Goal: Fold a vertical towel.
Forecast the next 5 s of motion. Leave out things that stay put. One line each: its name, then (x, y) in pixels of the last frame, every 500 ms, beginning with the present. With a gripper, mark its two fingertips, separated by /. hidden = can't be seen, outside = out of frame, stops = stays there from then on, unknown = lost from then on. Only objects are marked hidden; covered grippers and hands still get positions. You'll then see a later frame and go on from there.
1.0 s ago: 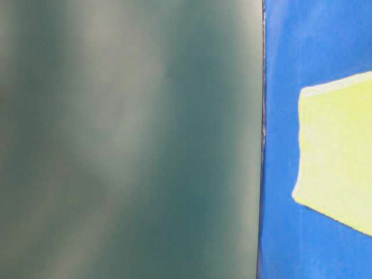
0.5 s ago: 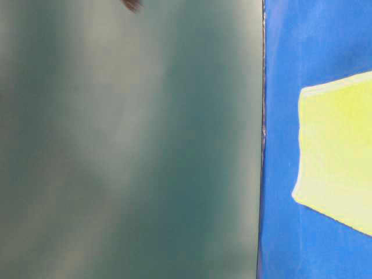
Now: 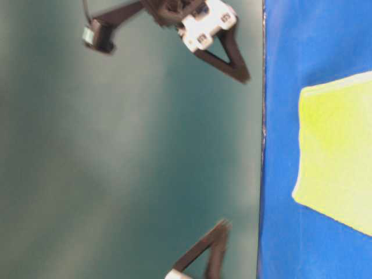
yellow towel: (339, 151) (339, 151) (339, 151) (337, 150) (329, 146) (320, 148) (297, 144) (313, 146) (329, 147) (341, 148) (342, 147)
left gripper: (224, 220)/(228, 224) (292, 188)/(296, 192) (303, 187)/(308, 191) (296, 186)/(300, 190) (275, 178)/(278, 181) (258, 177)/(262, 181) (216, 180)/(219, 183) (263, 191)/(268, 195) (311, 201)/(317, 207) (350, 210)/(357, 221) (361, 216)/(370, 239)
right gripper: (245, 82)/(249, 79) (304, 101)/(308, 97) (308, 109)/(311, 104) (301, 105)/(304, 102) (288, 98)/(290, 95) (266, 103)/(269, 100) (218, 101)/(221, 98) (259, 95)/(263, 92) (300, 90)/(306, 86) (336, 85)/(344, 80) (350, 79)/(368, 71)

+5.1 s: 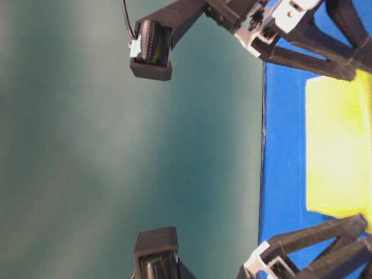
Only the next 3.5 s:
left gripper: (363, 217)/(371, 241) (257, 235)/(279, 260) outside outside outside outside outside outside
right gripper: (352, 78)/(371, 70) (245, 71)/(259, 62) outside outside outside outside outside outside

